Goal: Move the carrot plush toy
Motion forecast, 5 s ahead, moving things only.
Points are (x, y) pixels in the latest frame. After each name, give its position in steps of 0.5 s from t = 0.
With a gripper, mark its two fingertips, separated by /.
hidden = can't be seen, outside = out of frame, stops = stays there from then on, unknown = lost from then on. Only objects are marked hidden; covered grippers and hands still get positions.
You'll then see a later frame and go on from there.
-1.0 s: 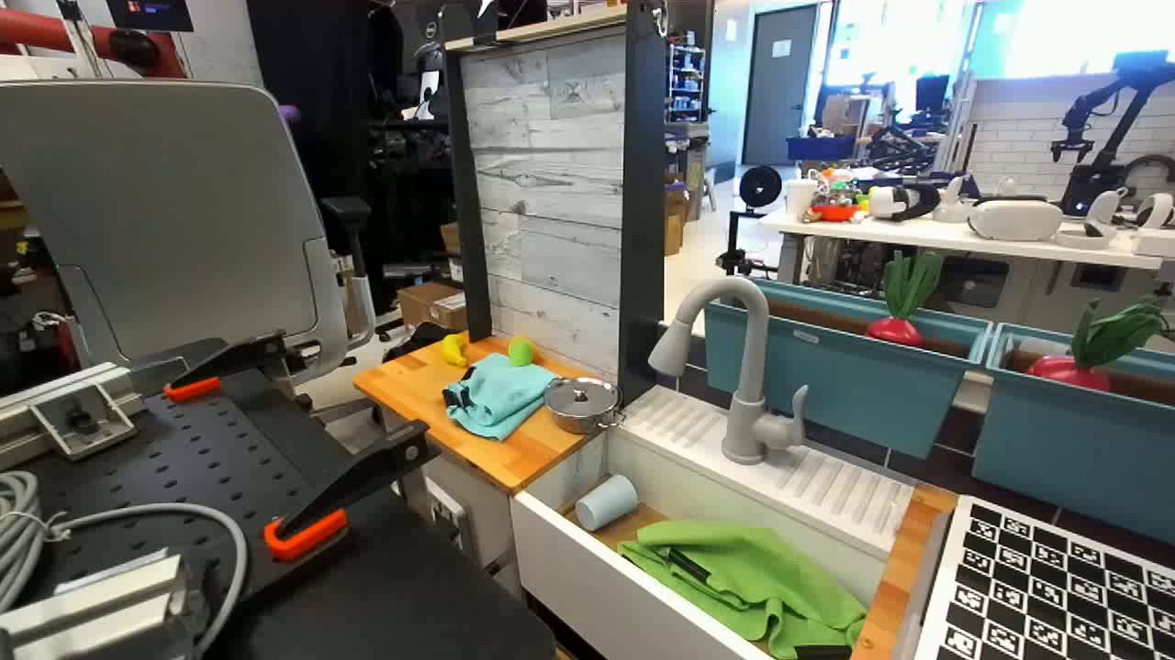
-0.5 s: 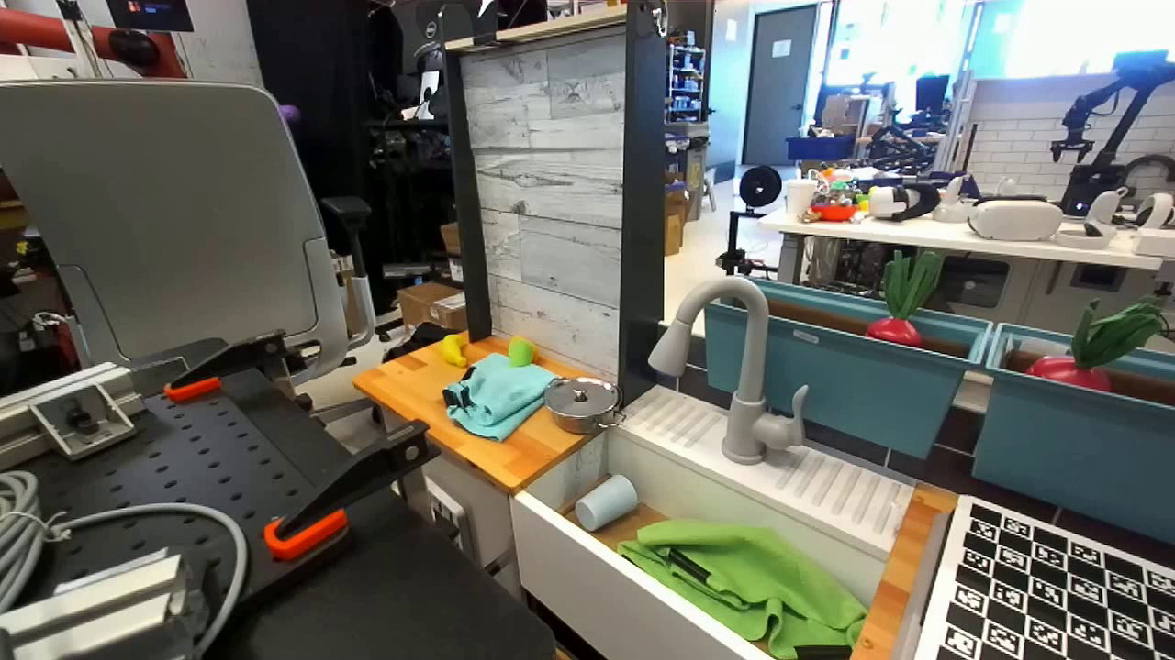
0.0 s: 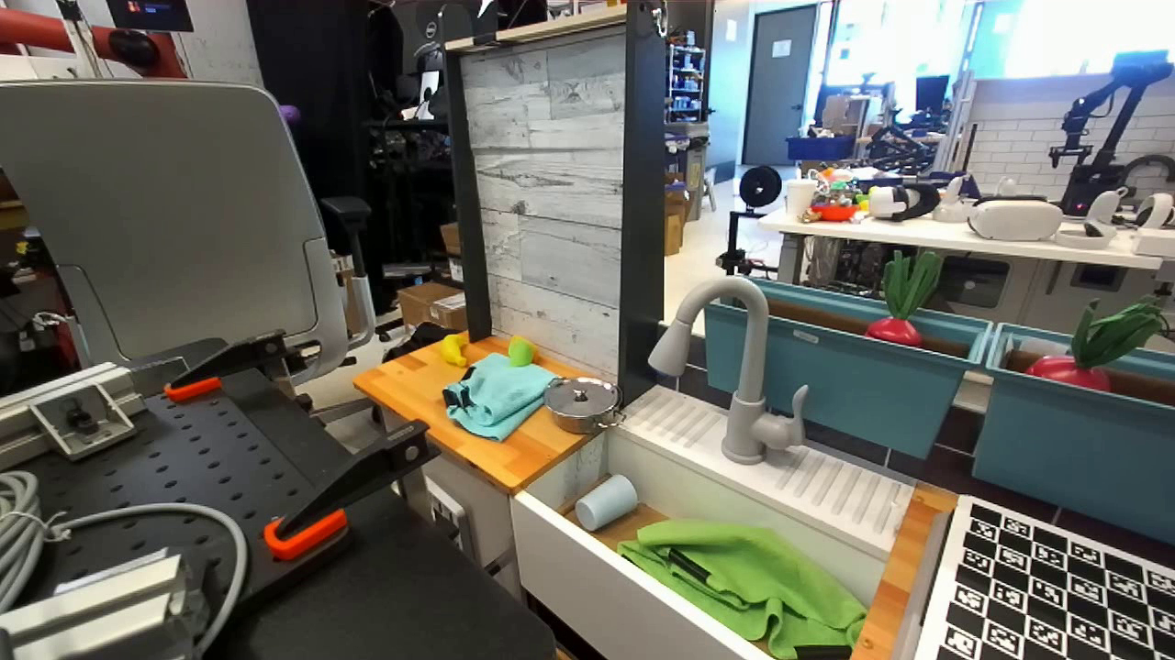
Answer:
gripper: outside outside outside outside (461, 143)/(400, 146) (471, 264)/(422, 245) (498, 335)/(458, 310) (523, 356)/(489, 330) (527, 360)/(495, 335) (534, 353)/(514, 336) (542, 352)/(539, 350)

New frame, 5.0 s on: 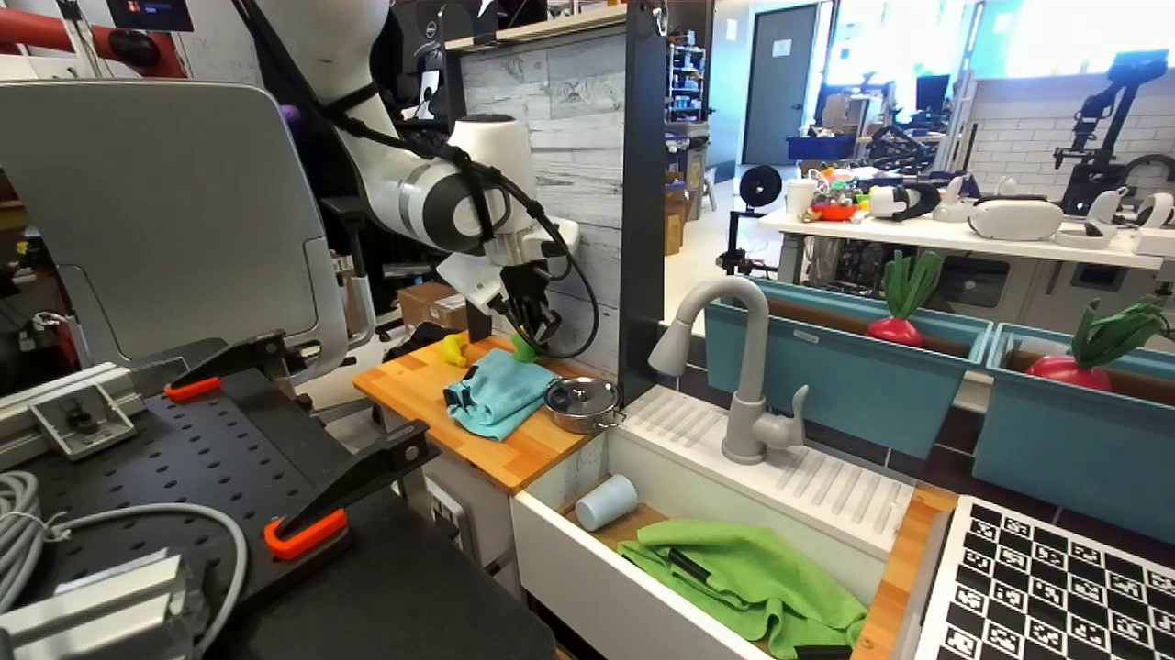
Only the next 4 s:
green and yellow plush toy: (525, 348) (530, 348) (523, 337) (488, 337) (450, 334) (412, 330) (394, 334) (407, 347) (419, 361)
gripper: (542, 352)/(539, 350) (547, 352)/(545, 351) (542, 343)/(540, 342) (507, 337)/(504, 335) (455, 326)/(453, 325) (415, 330)/(413, 330) (417, 329)/(415, 329) (436, 348)/(433, 348) (446, 365)/(440, 364)

